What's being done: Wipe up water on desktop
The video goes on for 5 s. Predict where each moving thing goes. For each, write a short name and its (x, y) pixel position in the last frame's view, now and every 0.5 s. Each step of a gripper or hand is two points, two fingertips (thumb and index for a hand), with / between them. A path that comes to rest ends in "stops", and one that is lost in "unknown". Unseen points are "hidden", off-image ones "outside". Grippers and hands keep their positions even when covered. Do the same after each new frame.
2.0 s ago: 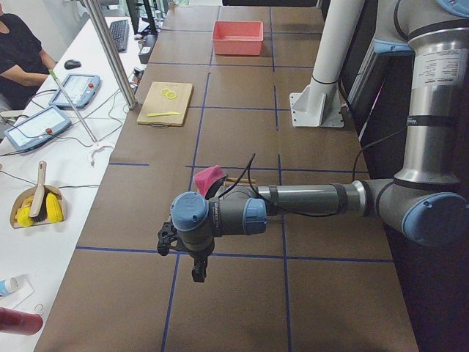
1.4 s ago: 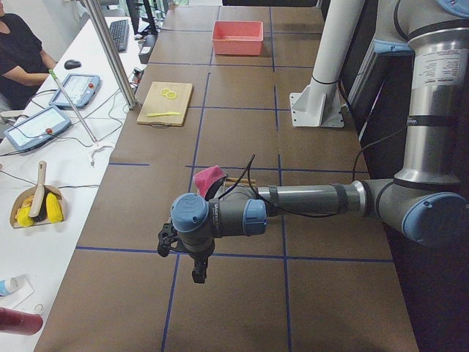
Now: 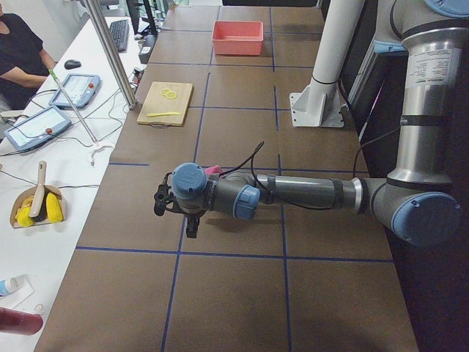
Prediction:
pink and grey cloth: (210, 183) hidden hidden (206, 195) (204, 192) (202, 187) (200, 182) (199, 165) (200, 135) (201, 106) (210, 99)
robot's left gripper: (194, 232)/(198, 206) (202, 206)/(202, 182) (209, 194)/(208, 172) (209, 192)/(208, 171) (206, 192)/(206, 176) (207, 185)/(207, 183) (205, 179)/(205, 178) (195, 152)/(195, 150) (188, 113)/(188, 112) (197, 96)/(196, 95) (209, 86)/(209, 85)
robot's right gripper: outside outside outside outside outside outside outside outside outside (206, 22)/(204, 16) (221, 51)/(216, 45)

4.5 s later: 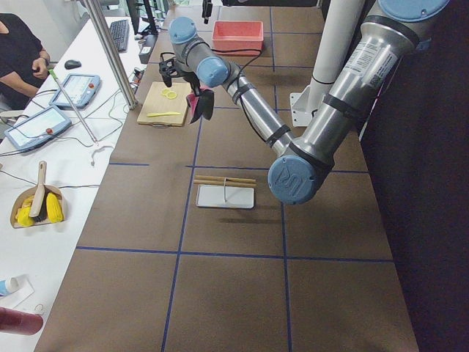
pink and grey cloth: (201, 105) (210, 99) (219, 93) (227, 87) (233, 82) (238, 78) (238, 78) (239, 78) (239, 77) (240, 75) (244, 73)
hand on the right: (33, 69)/(34, 75) (29, 76)/(32, 82) (25, 83)/(29, 90) (23, 87)/(28, 94) outside outside outside outside outside outside outside
robot's left gripper: (197, 96)/(197, 95) (210, 85)/(209, 84) (218, 84)/(218, 83) (227, 79)/(226, 78) (232, 74)/(232, 73) (236, 68)/(236, 67) (237, 68)/(237, 67) (237, 68)/(237, 67) (237, 70)/(237, 65) (230, 76)/(229, 59) (216, 90)/(216, 71)
robot's right gripper: (206, 22)/(204, 17) (222, 51)/(217, 46) (236, 60)/(227, 55) (243, 65)/(233, 60) (247, 69)/(236, 63) (247, 69)/(236, 64) (247, 69)/(237, 64) (243, 67)/(242, 67) (243, 67)/(243, 66) (244, 64)/(243, 64) (245, 51)/(245, 51)

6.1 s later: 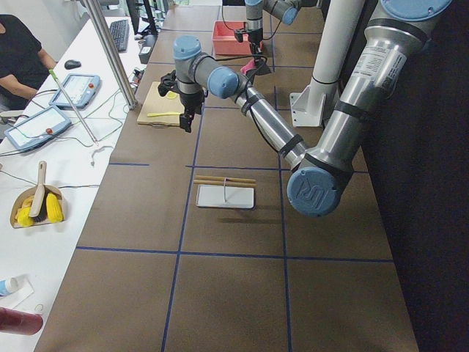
pink and grey cloth: (256, 67) (252, 74) (249, 79) (245, 79) (242, 79) (239, 79) (240, 80) (241, 81) (232, 73) (217, 60) (225, 42)
robot's left gripper: (189, 132)/(198, 115) (188, 143)/(199, 126) (189, 142)/(199, 125) (189, 142)/(199, 125) (183, 154)/(195, 137) (167, 183)/(182, 164) (159, 205)/(178, 186) (160, 208)/(179, 189) (161, 207)/(180, 188) (163, 211)/(182, 191) (167, 215)/(185, 196)
robot's right gripper: (257, 64)/(256, 64) (256, 77)/(256, 77) (241, 73)/(241, 72) (228, 64)/(228, 64) (231, 68)/(231, 68) (249, 80)/(249, 80) (262, 86)/(262, 86) (249, 81)/(249, 81) (232, 71)/(232, 71) (220, 54)/(220, 53) (221, 18)/(221, 17)

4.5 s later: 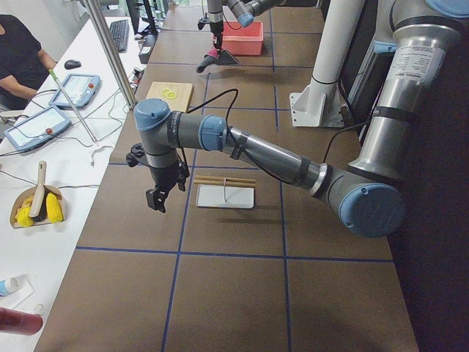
pink and grey cloth: (217, 59) (225, 41) (233, 24) (237, 14) hidden hidden (236, 38) stops
robot's left gripper: (163, 211)/(182, 192) (167, 215)/(185, 196) (167, 216)/(185, 196) (173, 231)/(189, 209) (183, 259)/(195, 233) (191, 273)/(202, 245) (202, 278)/(211, 249) (201, 276)/(207, 248) stops
robot's right gripper: (220, 53)/(220, 52) (221, 17)/(221, 16) (237, 6)/(237, 5) (239, 9)/(239, 7) (233, 3)/outside (230, 1)/outside (231, 1)/outside (233, 1)/outside outside stops

